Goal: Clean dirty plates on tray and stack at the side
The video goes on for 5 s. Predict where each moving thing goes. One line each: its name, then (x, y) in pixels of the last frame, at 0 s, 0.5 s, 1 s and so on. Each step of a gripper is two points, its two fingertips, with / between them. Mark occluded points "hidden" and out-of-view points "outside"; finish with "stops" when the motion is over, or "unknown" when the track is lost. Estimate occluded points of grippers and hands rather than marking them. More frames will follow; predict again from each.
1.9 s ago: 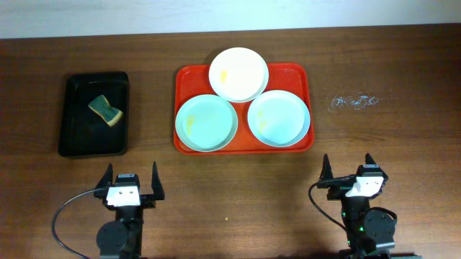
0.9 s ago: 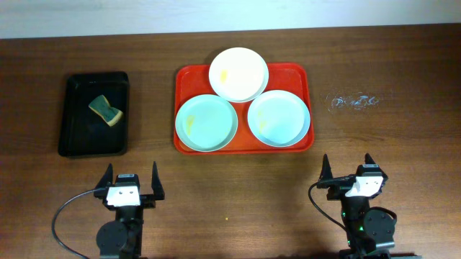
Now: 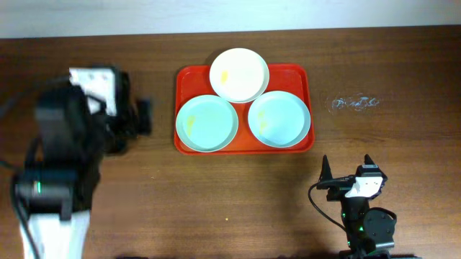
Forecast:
green and yellow sponge: hidden (106, 111) (107, 112) (107, 112) (103, 116) (113, 112) (193, 123) (211, 121) stops
robot's left gripper: (108, 97)/(153, 101) (73, 115)/(96, 88) (76, 109)/(102, 87) (95, 120)/(112, 107) (96, 109)/(96, 109) (92, 93)/(92, 93) (213, 120)/(217, 120) (124, 92)/(159, 78) (112, 95)/(147, 79) (112, 95)/(146, 80) (116, 99)/(150, 83)
robot's right gripper: (327, 156)/(366, 155) (327, 156)/(366, 155) (327, 156)/(366, 155) (327, 156)/(366, 155) (327, 156)/(366, 155) (327, 156)/(366, 155) (327, 156)/(366, 155) (327, 155)/(366, 154) (403, 62)/outside (254, 76)/(274, 76) (230, 117)/(241, 116)

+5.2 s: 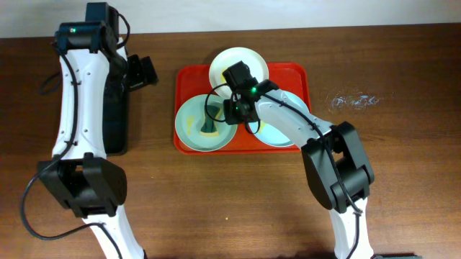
green and yellow sponge: (211, 120) (212, 121) (214, 121) (212, 122) (212, 124) (210, 126) (206, 124) (190, 124) (206, 133) (192, 125) (139, 109)
pale green plate: (207, 123) (207, 123) (207, 123) (208, 123) (208, 123) (208, 123) (208, 123) (206, 122) (206, 122) (206, 120) (207, 108)
robot's left gripper: (120, 98)/(155, 84) (160, 113)/(180, 108) (202, 123)/(213, 122) (205, 118)/(217, 118) (209, 117)/(218, 117) (208, 120)/(208, 120) (203, 106)/(203, 106) (179, 121)/(179, 121) (212, 127)/(212, 127) (200, 120)/(200, 120) (134, 91)/(134, 91)

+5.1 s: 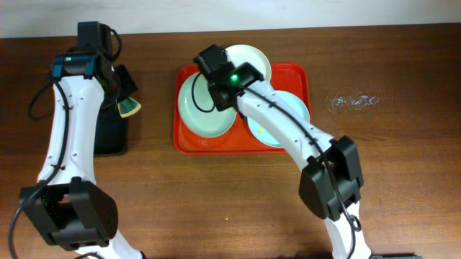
green and yellow sponge: (128, 106) (128, 108) (128, 109) (129, 110) (130, 111) (131, 110) (119, 114) (115, 118) (182, 108) (209, 118) (202, 117)
pale green plate: (207, 105) (221, 97) (300, 92) (355, 92) (352, 95) stops
white plate: (241, 72) (241, 72) (241, 72) (241, 72) (242, 72) (220, 97) (211, 117) (221, 117) (217, 116) stops
robot's left gripper: (122, 95)/(122, 95) (120, 98)/(120, 98) (121, 99)/(121, 99) (123, 102)/(123, 102) (123, 102)/(123, 102) (128, 100)/(128, 100) (110, 102)/(110, 102) (96, 113)/(96, 113) (184, 101)/(184, 101) (212, 108)/(212, 108) (218, 106)/(218, 106)
robot's right gripper: (233, 93)/(233, 93) (225, 60)/(225, 60) (268, 72)/(268, 72) (366, 96)/(384, 107) (258, 76)/(281, 75) (247, 97)/(247, 97) (245, 112)/(245, 112) stops

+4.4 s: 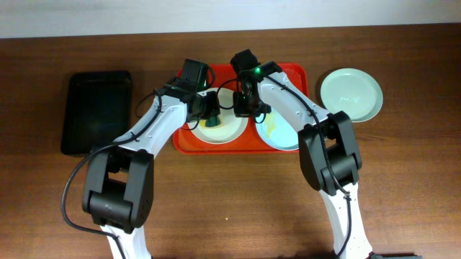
green and yellow sponge: (211, 119) (203, 118) (195, 117) (196, 116) (192, 121) (142, 114) (128, 108) (145, 105) (155, 104) stops
white plate: (218, 116) (217, 116) (216, 116) (216, 116) (214, 116) (220, 82) (258, 72) (316, 86) (352, 94) stops
light blue plate: (287, 122) (287, 122) (287, 122) (287, 122) (287, 122) (287, 122) (287, 122) (287, 122) (280, 121) (263, 118) (246, 116)
robot's left gripper: (211, 111)/(211, 111) (217, 107)/(217, 107) (187, 116)/(187, 116) (188, 112)/(188, 112) (198, 124)/(198, 124) (137, 97)/(137, 97) (116, 103)/(116, 103) (136, 98)/(136, 98) (150, 96)/(150, 96) stops
robot's right gripper: (247, 114)/(247, 114) (246, 113)/(246, 113) (245, 114)/(245, 114) (245, 113)/(245, 113) (245, 114)/(246, 114) (252, 69)/(252, 69) (245, 65)/(245, 65) (388, 85)/(388, 85) (370, 64)/(402, 85) (311, 129)/(323, 134) (276, 113)/(276, 113)

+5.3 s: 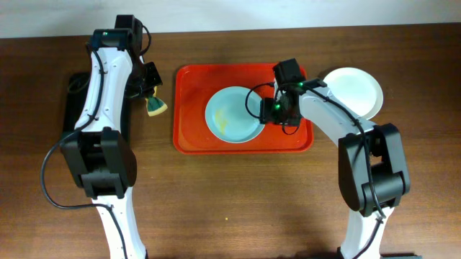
green and yellow sponge: (155, 104) (155, 101) (117, 96) (112, 99) (156, 112) (200, 125) (151, 121) (100, 118) stops
light blue plate: (236, 114) (238, 114) (235, 114) (232, 115) (230, 115) (228, 116) (226, 116) (225, 117) (244, 94) (279, 78) (321, 81)
robot's left gripper: (150, 96)/(150, 96) (150, 93)/(150, 93) (96, 118)/(96, 118) (161, 83)/(161, 83) (222, 108)/(222, 108) (221, 119)/(221, 119) (160, 95)/(160, 95) (95, 122)/(101, 118) (61, 97)/(88, 71) stops
robot's right gripper: (260, 118)/(276, 119) (266, 111)/(266, 111) (263, 115)/(263, 115) (259, 115)/(259, 115) (259, 117)/(259, 117) (256, 118)/(256, 118) (254, 119)/(254, 119) (254, 119)/(254, 119) (272, 83)/(272, 83) (244, 59)/(244, 59) (396, 95)/(396, 95)

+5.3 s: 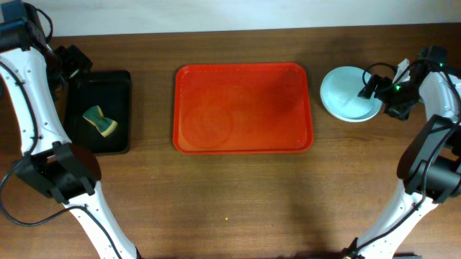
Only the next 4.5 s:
robot's left gripper: (61, 97)/(89, 71) (61, 97)/(89, 71) (61, 97)/(88, 71) (61, 97)/(89, 71) (61, 97)/(89, 71) (66, 95)/(95, 70) (85, 123)/(122, 105) (103, 161)/(143, 155) (108, 167)/(147, 163) (108, 167)/(147, 163)
robot's right gripper: (362, 93)/(386, 108) (302, 99)/(344, 100) (319, 131)/(361, 130) (321, 159)/(356, 157) stops

